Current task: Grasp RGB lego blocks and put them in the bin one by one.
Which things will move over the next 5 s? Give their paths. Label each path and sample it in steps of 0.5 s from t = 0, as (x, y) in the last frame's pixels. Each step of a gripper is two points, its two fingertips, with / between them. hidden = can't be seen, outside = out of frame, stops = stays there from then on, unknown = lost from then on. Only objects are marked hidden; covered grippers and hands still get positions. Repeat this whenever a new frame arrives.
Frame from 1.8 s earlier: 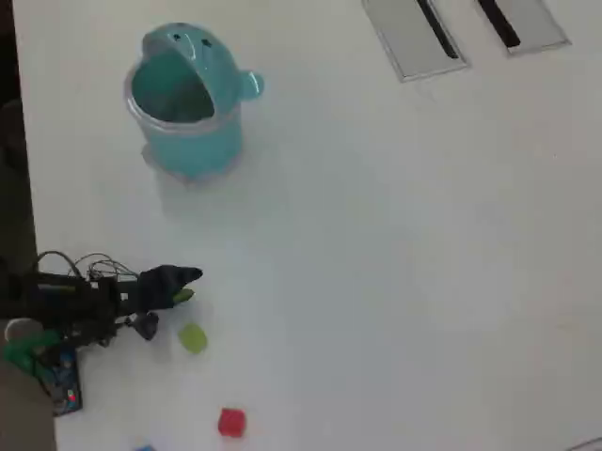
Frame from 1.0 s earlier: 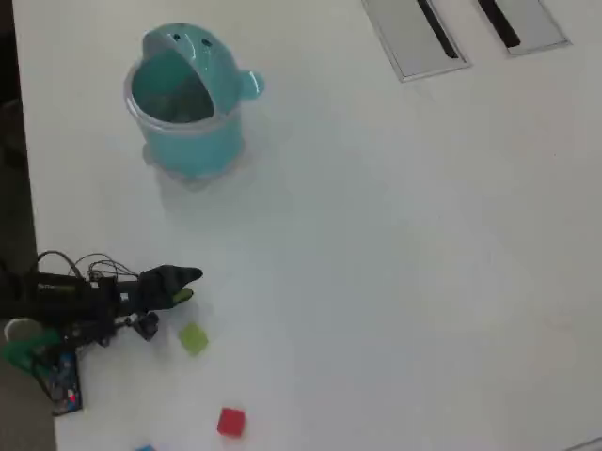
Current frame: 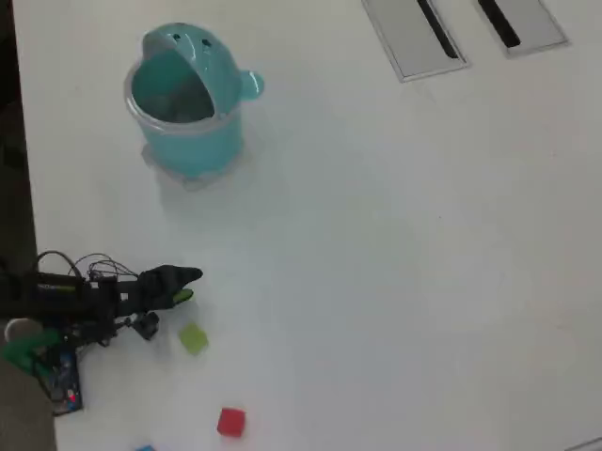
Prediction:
blue block: hidden hidden hidden (82, 182) (109, 208) (125, 224) stops
gripper: (199, 279)/(191, 291) (199, 279)/(191, 291) (199, 279)/(191, 291) (199, 279)/(191, 291) (199, 279)/(191, 291) (199, 279)/(191, 291) (199, 279)/(191, 291) (199, 279)/(191, 291) (199, 278)/(191, 290) (204, 275)/(199, 289) (205, 277)/(206, 296)

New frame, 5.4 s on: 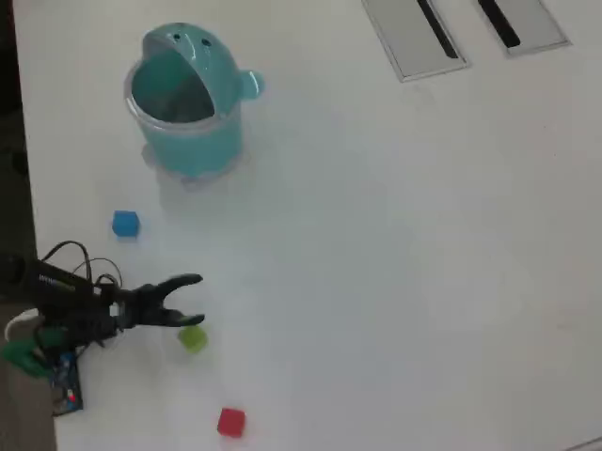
gripper: (205, 288)/(204, 310) (202, 318)/(195, 339) (208, 340)/(196, 360) (213, 382)/(198, 401) (217, 418)/(201, 439) (239, 421)/(226, 442) (236, 418)/(224, 440) (228, 400)/(217, 421) (233, 404)/(221, 425) (248, 416)/(236, 436) (245, 428)/(238, 439)

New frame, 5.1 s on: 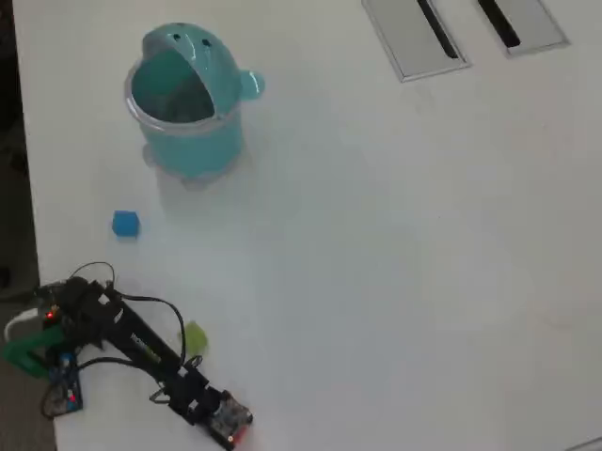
red block: (236, 431) (256, 422) (287, 365) (265, 295) (237, 235) (197, 185) (160, 131) (161, 113) (180, 123) stops
gripper: (246, 429)/(239, 439) (271, 421)/(264, 432) (304, 369)/(299, 382) (287, 287)/(286, 300) (253, 225)/(256, 235) (203, 167)/(210, 175) (151, 103)/(162, 107) (150, 73)/(161, 75) (146, 71)/(164, 75) (134, 86)/(154, 91) (133, 134)/(151, 140)

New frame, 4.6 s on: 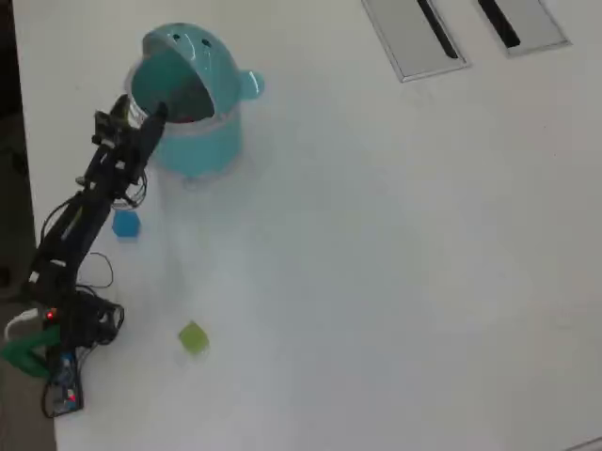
green block: (193, 338) (193, 338) (193, 338) (193, 338) (193, 338) (193, 338) (195, 339) (187, 278) (180, 218) (173, 157) (171, 131)
gripper: (136, 96)/(155, 102) (137, 146)/(156, 155) (166, 181)/(181, 190) (193, 247)/(204, 257) (178, 300)/(187, 312) (180, 322)/(190, 335) (188, 338)/(197, 352) (204, 335)/(210, 344) (224, 266)/(229, 273) (177, 156)/(186, 162) (148, 90)/(158, 93)

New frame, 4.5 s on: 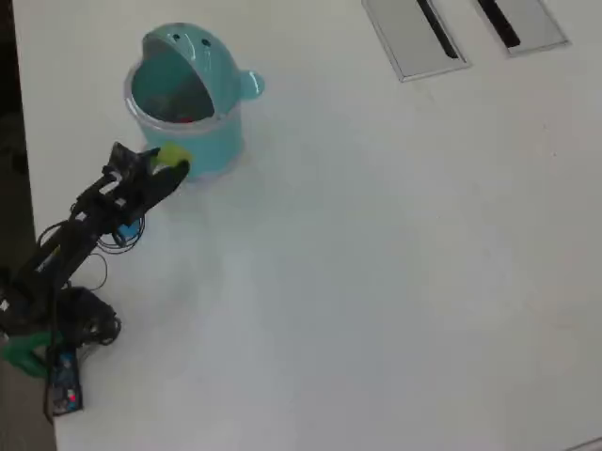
green block: (173, 157) (171, 131) (170, 105) hidden hidden hidden hidden hidden hidden hidden hidden
blue block: (125, 224) (125, 224) (125, 224) (125, 224) (125, 224) (125, 224) (125, 224) (125, 224) (125, 224) (126, 217) (121, 177)
gripper: (177, 156)/(186, 162) (148, 90)/(158, 93) (170, 92)/(180, 94) (163, 93)/(181, 97) (137, 100)/(155, 104) (121, 155)/(140, 157) (112, 205)/(130, 205) (116, 224)/(133, 224) (119, 227)/(135, 227) (124, 225)/(134, 224) (119, 179)/(130, 179)

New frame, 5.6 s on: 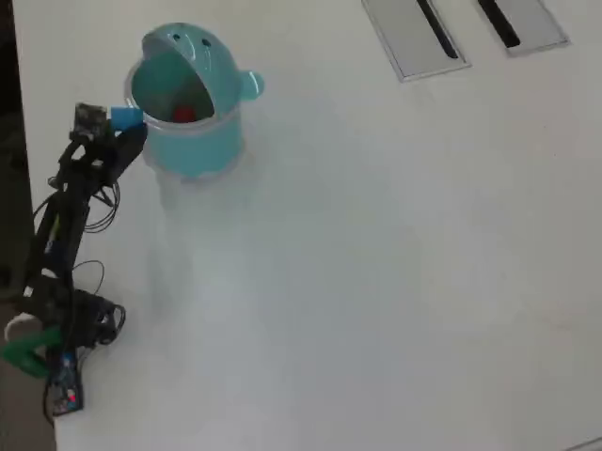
blue block: (126, 120) (146, 100) (161, 78) hidden hidden hidden hidden hidden hidden hidden hidden
gripper: (124, 127)/(135, 128) (143, 99)/(155, 101) (167, 82)/(177, 85) (160, 71)/(174, 72) (139, 58)/(156, 60) (162, 88)/(179, 101) (193, 117)/(206, 135) (215, 151)/(225, 167) (226, 184)/(234, 198) (219, 205)/(226, 217) (214, 225)/(220, 237)

